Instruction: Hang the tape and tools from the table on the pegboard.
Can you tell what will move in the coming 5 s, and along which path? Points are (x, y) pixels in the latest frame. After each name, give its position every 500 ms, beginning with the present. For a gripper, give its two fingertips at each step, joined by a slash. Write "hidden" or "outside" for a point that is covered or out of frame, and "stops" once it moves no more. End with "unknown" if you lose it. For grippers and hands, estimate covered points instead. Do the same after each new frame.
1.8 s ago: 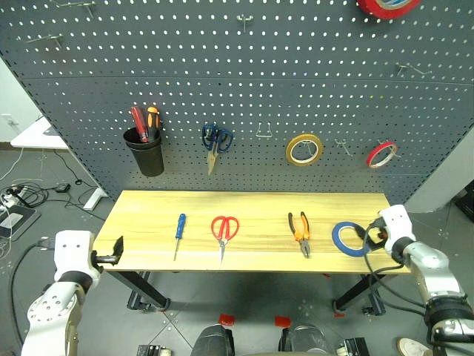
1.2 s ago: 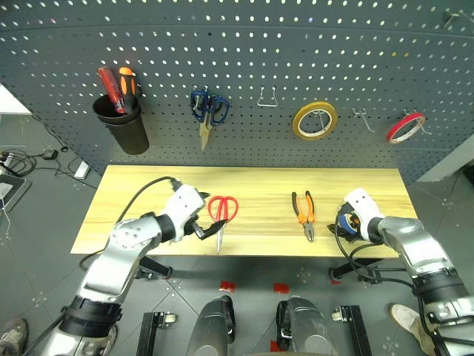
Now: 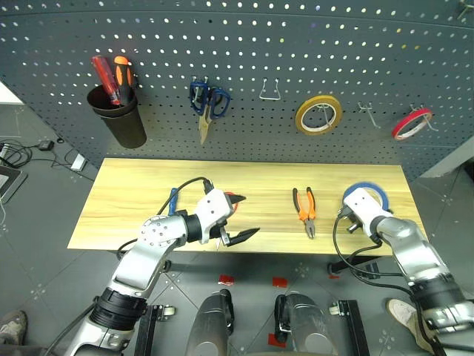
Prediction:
blue tape roll: (366, 201) (364, 159) (353, 129) (349, 127) (344, 125) (343, 123) (344, 125) (341, 126) (342, 127) (350, 123) (355, 121)
orange and black pliers: (305, 211) (302, 210) (298, 209) (296, 208) (295, 207) (294, 207) (280, 169) (246, 78) (237, 39) (245, 42) (253, 55)
red-handled scissors: (221, 215) (218, 217) (214, 219) (212, 218) (210, 217) (209, 217) (209, 217) (207, 217) (208, 217) (210, 213) (212, 212)
blue screwdriver: (172, 211) (166, 214) (161, 217) (159, 217) (158, 217) (158, 217) (158, 217) (157, 217) (157, 217) (158, 213) (160, 212)
left gripper: (260, 228)/(247, 198) (271, 204)/(254, 173) (276, 188)/(258, 156) (252, 215)/(238, 182) (228, 242)/(218, 208) (219, 250)/(209, 216) (214, 232)/(199, 202) (199, 199)/(173, 178) (205, 178)/(178, 156) (206, 169)/(179, 146) (209, 171)/(183, 148)
right gripper: (355, 216)/(363, 212) (356, 175)/(363, 171) (345, 143)/(352, 139) (319, 171)/(333, 167) (292, 199)/(314, 196) (285, 210)/(303, 208) (278, 180)/(286, 178) (246, 99)/(255, 96) (236, 62)/(245, 59) (243, 66)/(252, 63) (249, 78)/(258, 75)

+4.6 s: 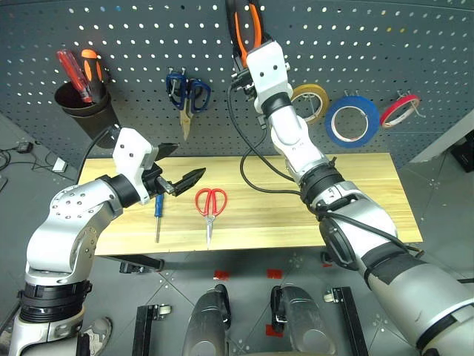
blue tape roll: (352, 122) (356, 121) (357, 121) (355, 120) (354, 123) (352, 126) (349, 127) (343, 125) (347, 125) (345, 125) (343, 126)
orange and black pliers: (247, 44) (254, 58) (257, 71) (254, 72) (258, 73) (258, 77) (255, 80) (246, 80) stops
red-handled scissors: (210, 212) (212, 211) (212, 211) (211, 211) (212, 212) (215, 213) (218, 216) (204, 212) (191, 181) (175, 140) (175, 119)
left gripper: (206, 168)/(179, 145) (210, 171)/(184, 148) (210, 184)/(182, 168) (212, 217)/(180, 210) (216, 228)/(192, 224) (220, 225)/(202, 222) (216, 225)/(209, 223) (202, 220)/(196, 219) (187, 193)/(182, 191) (170, 160)/(164, 159) (170, 140)/(163, 139)
right gripper: (244, 69)/(253, 66) (250, 80)/(259, 77) (247, 102)/(279, 95) (247, 198)/(268, 180) (243, 201)/(264, 184) (245, 197)/(267, 182) (245, 199)/(266, 184) (240, 217)/(258, 193) (238, 215)/(256, 189) (234, 190)/(257, 164) (225, 172)/(251, 145)

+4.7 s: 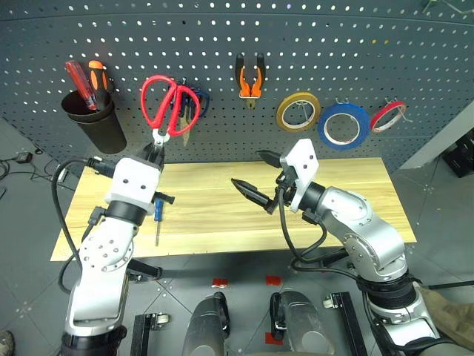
blue tape roll: (344, 126) (342, 126) (344, 125) (344, 126) (346, 120) (348, 115) (344, 125) (339, 135) (333, 140) (321, 138) (314, 136)
orange and black pliers: (250, 81) (247, 81) (247, 81) (249, 82) (248, 72) (247, 65) (249, 78) (251, 92) (248, 99) (234, 99) (226, 100)
red-handled scissors: (166, 120) (181, 119) (177, 121) (185, 116) (179, 109) (173, 103) (180, 113) (187, 122) (189, 128) (176, 131) (168, 133)
blue screwdriver: (158, 217) (156, 218) (156, 218) (157, 217) (155, 213) (153, 211) (98, 151) (44, 91) (34, 57) (63, 100) (69, 130)
left gripper: (161, 143)/(155, 142) (176, 139)/(169, 137) (184, 161)/(157, 154) (150, 209)/(116, 208) (159, 207)/(130, 206) (163, 206)/(145, 206) (110, 147)/(96, 149) (58, 89)/(46, 91) (43, 51)/(31, 53) (67, 73)/(39, 73) (122, 114)/(82, 114)
right gripper: (230, 179)/(256, 152) (222, 168)/(248, 140) (219, 169)/(246, 141) (216, 194)/(240, 168) (213, 203)/(235, 175) (210, 215)/(229, 185) (202, 209)/(221, 176) (194, 203)/(212, 167) (186, 192)/(206, 156) (183, 185)/(208, 151) (186, 183)/(213, 150)

